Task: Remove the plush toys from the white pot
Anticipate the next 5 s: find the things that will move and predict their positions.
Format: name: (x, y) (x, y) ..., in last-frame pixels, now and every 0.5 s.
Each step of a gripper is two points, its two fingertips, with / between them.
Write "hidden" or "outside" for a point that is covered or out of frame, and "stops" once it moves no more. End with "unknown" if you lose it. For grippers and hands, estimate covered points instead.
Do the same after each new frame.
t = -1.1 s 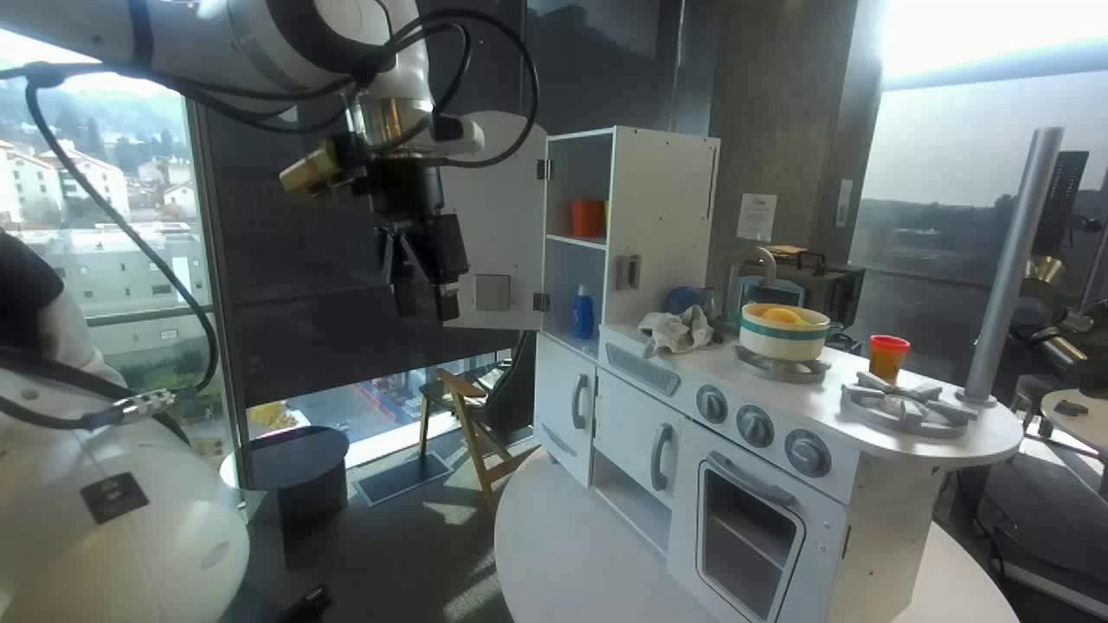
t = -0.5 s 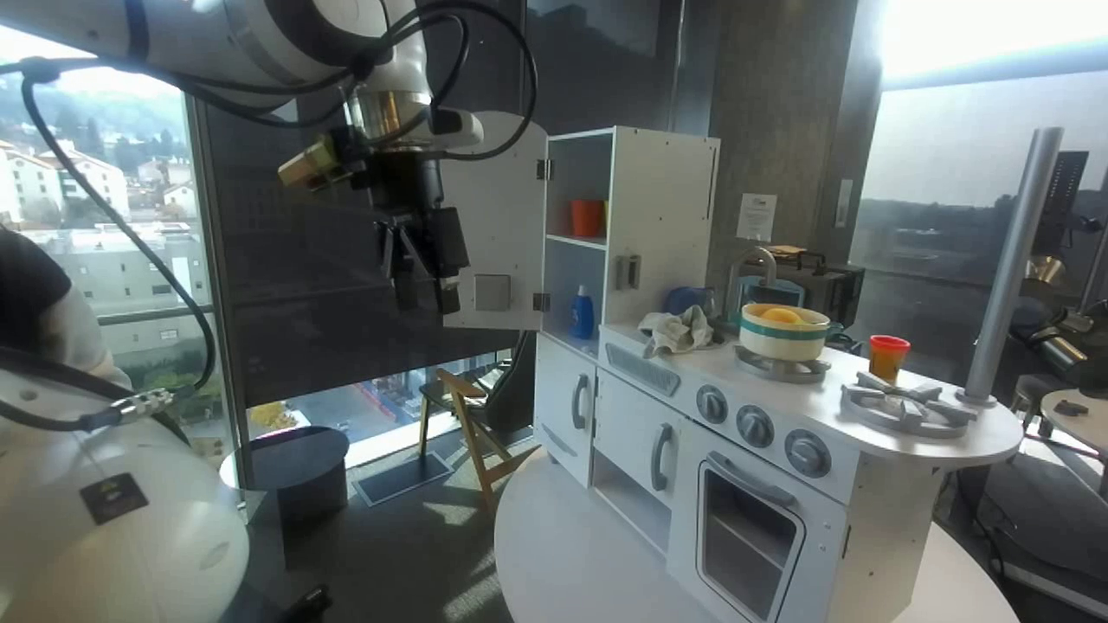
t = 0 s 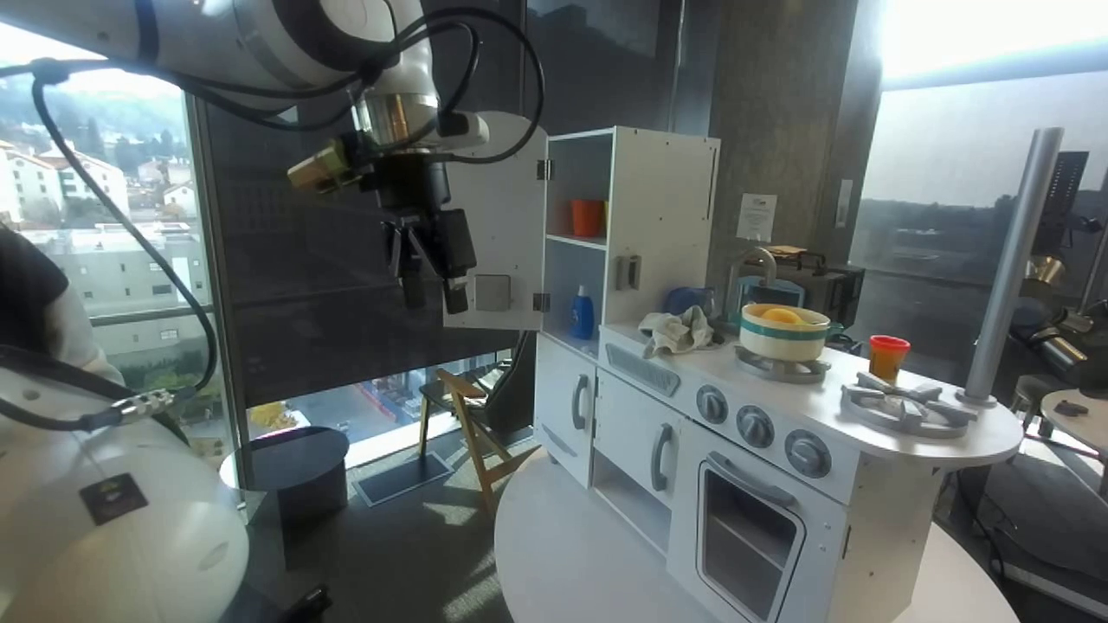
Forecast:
gripper: (462, 310)/(423, 307) (536, 286)/(495, 278) (612, 261)/(572, 251) (657, 249)/(618, 239) (659, 253)/(622, 243) (700, 252)/(670, 247) (739, 274)/(710, 262) (770, 299)/(744, 280) (792, 313)/(767, 293) (797, 317)/(773, 298) (787, 333)/(764, 314)

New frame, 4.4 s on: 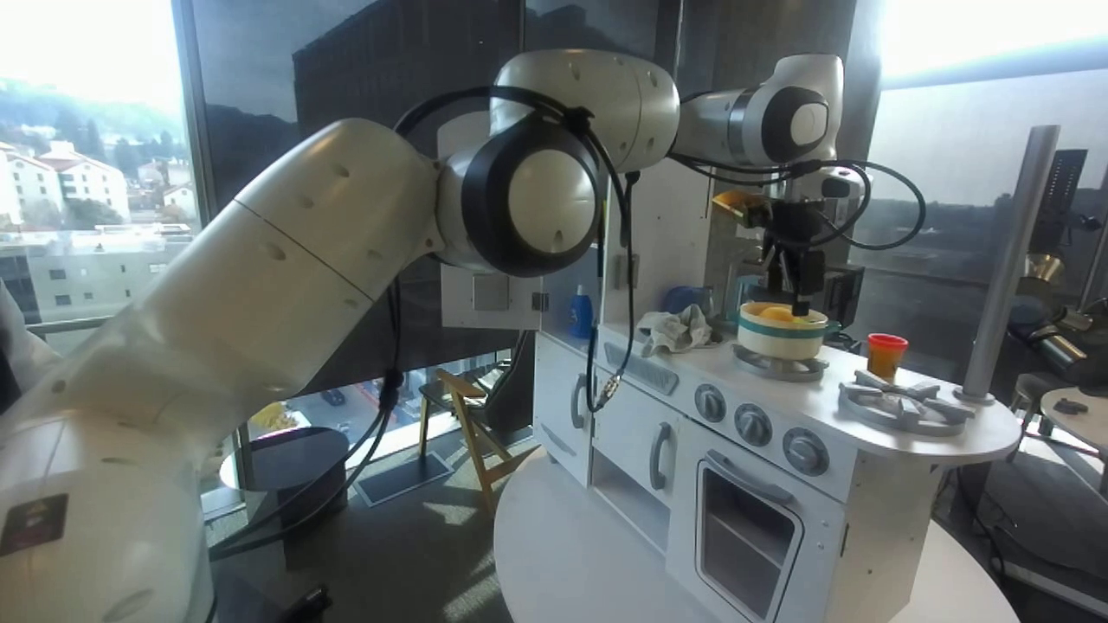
yellow and green plush toy: (783, 322) (783, 322) (784, 322) (786, 316) (790, 297) (775, 258) (729, 244) (687, 269) (682, 296) (679, 314) (682, 320)
gripper: (800, 316)/(775, 297) (786, 330)/(763, 311) (789, 337)/(770, 320) (783, 327)/(776, 321) (785, 304)/(782, 301) (782, 256)/(779, 253) (714, 238)/(711, 236) (682, 270)/(680, 267) (677, 296)/(675, 294) (676, 313)/(669, 307) (684, 321)/(668, 306)

